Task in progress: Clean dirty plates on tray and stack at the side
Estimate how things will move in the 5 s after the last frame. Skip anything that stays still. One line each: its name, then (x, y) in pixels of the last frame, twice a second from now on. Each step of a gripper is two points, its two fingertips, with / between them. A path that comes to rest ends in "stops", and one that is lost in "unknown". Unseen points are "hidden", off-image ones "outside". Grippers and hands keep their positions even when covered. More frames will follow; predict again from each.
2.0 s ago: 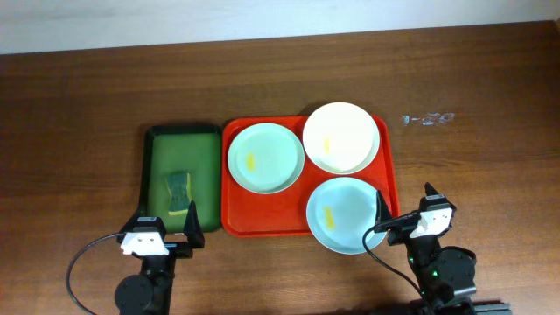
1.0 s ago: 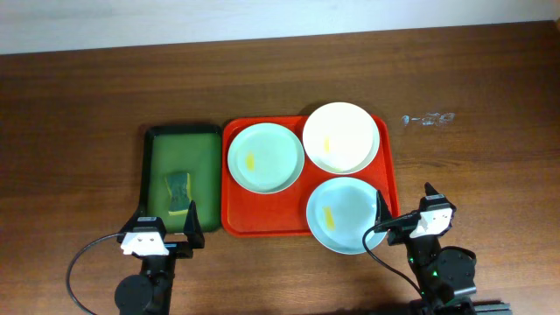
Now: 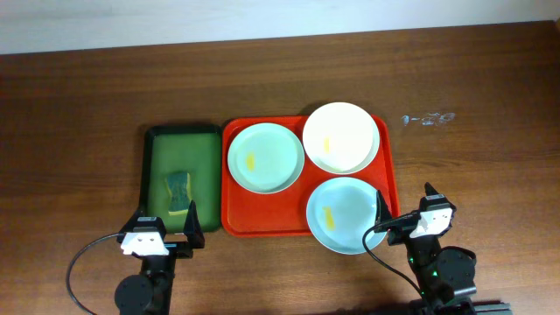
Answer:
pale green plate: (266, 157) (266, 157) (266, 157) (266, 157) (266, 157) (266, 157) (265, 158) (264, 159) (263, 160) (263, 162) (270, 171)
light blue plate: (347, 215) (347, 215) (347, 215) (347, 215) (347, 215) (347, 215) (348, 217) (348, 221) (349, 225) stops
white plate: (341, 137) (341, 137) (341, 137) (341, 137) (341, 137) (341, 137) (341, 139) (341, 145) (341, 150) (347, 150) (351, 149)
robot's left gripper: (145, 203)/(191, 201) (145, 203)/(191, 201) (145, 203)/(191, 201) (145, 203)/(191, 201) (145, 203)/(191, 201) (146, 207)/(194, 206) (171, 185)/(213, 180) (168, 194)/(204, 187) (168, 194)/(205, 187) (168, 194)/(205, 187) (166, 198)/(192, 192)
robot's right gripper: (380, 192)/(425, 185) (380, 192)/(425, 185) (380, 192)/(425, 185) (380, 192)/(425, 185) (380, 192)/(425, 185) (387, 194)/(432, 187) (342, 169)/(358, 170) (299, 158)/(306, 158) (295, 167)/(311, 168) (297, 168)/(309, 168) (312, 177)/(312, 177)

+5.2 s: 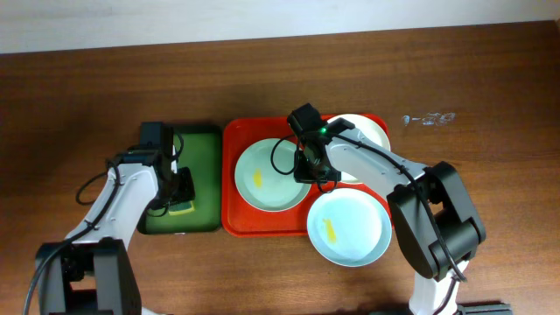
pale green plate: (273, 175) (274, 175) (272, 172) (270, 172) (268, 176) (267, 180) stops
green and yellow sponge: (178, 193) (178, 193) (180, 192) (186, 190) (208, 187) (230, 184) (249, 179) (253, 174) (246, 181) (248, 182) (227, 181)
robot's left gripper: (169, 201)/(187, 196) (173, 196)/(186, 192) (180, 194)/(180, 194) (181, 192)/(182, 192) (185, 155)/(185, 155) (244, 159)/(244, 159) (253, 177)/(253, 177) (248, 159)/(248, 159) (266, 184)/(266, 184) (261, 187)/(261, 187) (272, 180)/(272, 180)

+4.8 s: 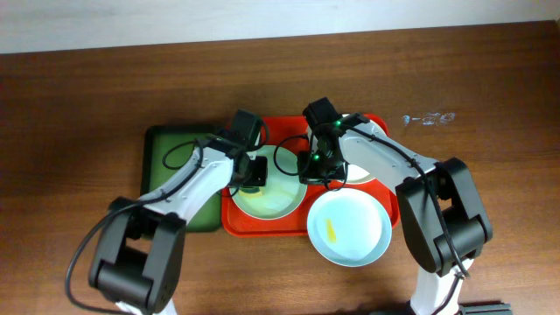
pale green plate: (269, 182) (269, 181) (269, 181) (269, 181) (268, 180) (267, 177) (267, 175) (263, 133) (198, 127) (185, 108) (198, 121)
green and yellow sponge: (251, 182) (192, 180) (190, 204) (187, 201) stops
robot's left gripper: (254, 177)/(254, 177) (192, 172)/(192, 172) (185, 201)/(185, 201) (120, 177)/(159, 155) (109, 181)/(147, 156) stops
robot's right gripper: (306, 184)/(306, 184) (307, 184)/(307, 184) (307, 184)/(307, 184) (305, 183)/(308, 183) (306, 163)/(306, 163) (303, 172)/(323, 173) (304, 179)/(304, 179) (302, 139)/(302, 140) (240, 122)/(240, 122) (207, 95)/(207, 95) (224, 115)/(224, 115)

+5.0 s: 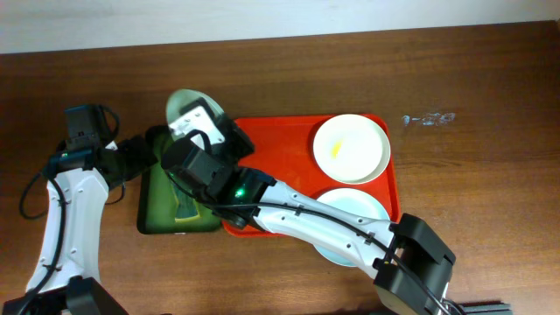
pale green plate: (198, 121) (307, 114) (378, 137) (450, 160) stops
light blue plate: (349, 227) (349, 227) (349, 227) (349, 227) (310, 202) (283, 182) (271, 171) stops
white plate: (352, 149) (352, 149) (352, 149) (352, 149) (350, 143) (349, 141) stops
robot's left gripper: (109, 181)/(147, 156) (109, 181)/(147, 156) (109, 181)/(147, 156) (109, 181)/(147, 156) (109, 181)/(147, 156) (109, 181)/(147, 156) (109, 181)/(147, 156) (109, 181)/(147, 156) (109, 181)/(147, 156) (154, 172)/(175, 161) (205, 219)/(205, 219)
robot's right gripper: (224, 115)/(224, 115) (345, 120)/(345, 120) (490, 175)/(491, 175) (408, 189)/(440, 202) (363, 225)/(363, 225) (302, 188)/(317, 191) (391, 196)/(397, 197) (391, 196)/(391, 196) (395, 186)/(395, 186) (344, 163)/(382, 166) (344, 163)/(381, 166)

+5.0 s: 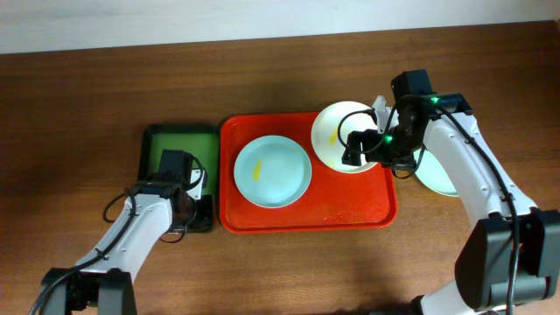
green and yellow sponge: hidden hidden (185, 202) (185, 202) (185, 202) (185, 202) (202, 193) (224, 181) (244, 178) (245, 161) (256, 166)
robot's left gripper: (205, 219)/(205, 219) (217, 215)/(217, 215) (197, 185)/(197, 185) (194, 177)/(201, 175) (189, 178)/(198, 176) (174, 189)/(190, 186) (179, 204)/(192, 201) (189, 150)/(189, 150) (248, 173)/(248, 173) (249, 156)/(249, 156) (262, 165)/(262, 165)
robot's right gripper: (344, 163)/(381, 166) (344, 163)/(381, 166) (324, 135)/(354, 139) (304, 151)/(324, 152) (305, 173)/(315, 174) (311, 175)/(311, 175) (311, 175)/(311, 175) (310, 175)/(310, 175) (302, 177)/(302, 177) stops

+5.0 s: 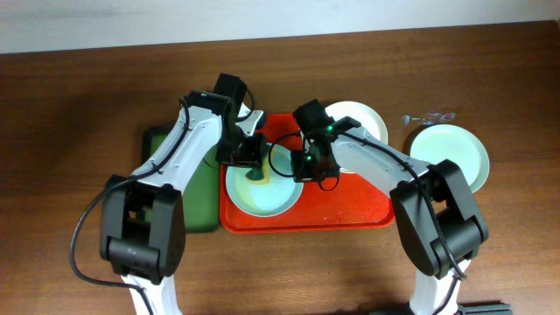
light blue plate: (264, 179) (264, 179) (264, 179) (264, 179) (275, 156) (203, 117) (199, 97) (250, 172) (264, 192) (321, 182) (391, 169)
green and yellow sponge: (256, 166) (242, 150) (184, 199) stops
robot's left gripper: (262, 165)/(262, 165) (249, 157)/(249, 157) (174, 202)/(197, 197) (131, 150)/(175, 134) stops
robot's right gripper: (302, 178)/(302, 178) (302, 178)/(302, 178) (302, 178)/(302, 178) (299, 178)/(306, 178) (313, 152)/(313, 152) (232, 111)/(232, 111) (210, 71)/(210, 71) (297, 121)/(319, 124) (292, 183)/(296, 182) (424, 149)/(424, 149) (484, 172)/(493, 184)

